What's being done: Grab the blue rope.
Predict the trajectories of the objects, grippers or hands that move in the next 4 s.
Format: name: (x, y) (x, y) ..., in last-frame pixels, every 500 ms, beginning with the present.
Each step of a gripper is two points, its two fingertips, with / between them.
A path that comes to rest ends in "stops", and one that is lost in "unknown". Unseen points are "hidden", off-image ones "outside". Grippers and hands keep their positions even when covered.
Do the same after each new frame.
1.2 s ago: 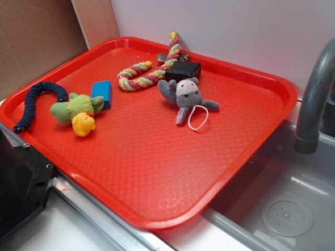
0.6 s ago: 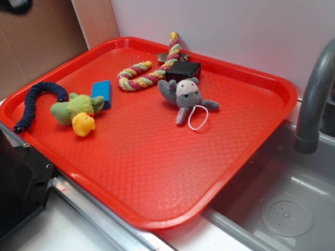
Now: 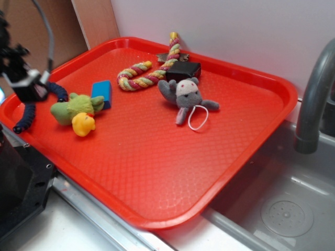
dark blue rope: (37, 99) (37, 99) (37, 99) (37, 99) (38, 99) (40, 98) (54, 81) (102, 48) (142, 22)
green plush toy: (76, 109) (76, 109) (76, 109) (74, 104) (79, 100) (87, 101) (91, 103) stops
black robot gripper: (0, 104)/(32, 102) (34, 111)/(65, 117) (17, 105)/(47, 113) (12, 110)/(41, 115) (17, 115)/(42, 120) (20, 117)/(38, 124) (34, 79)/(49, 85) outside outside

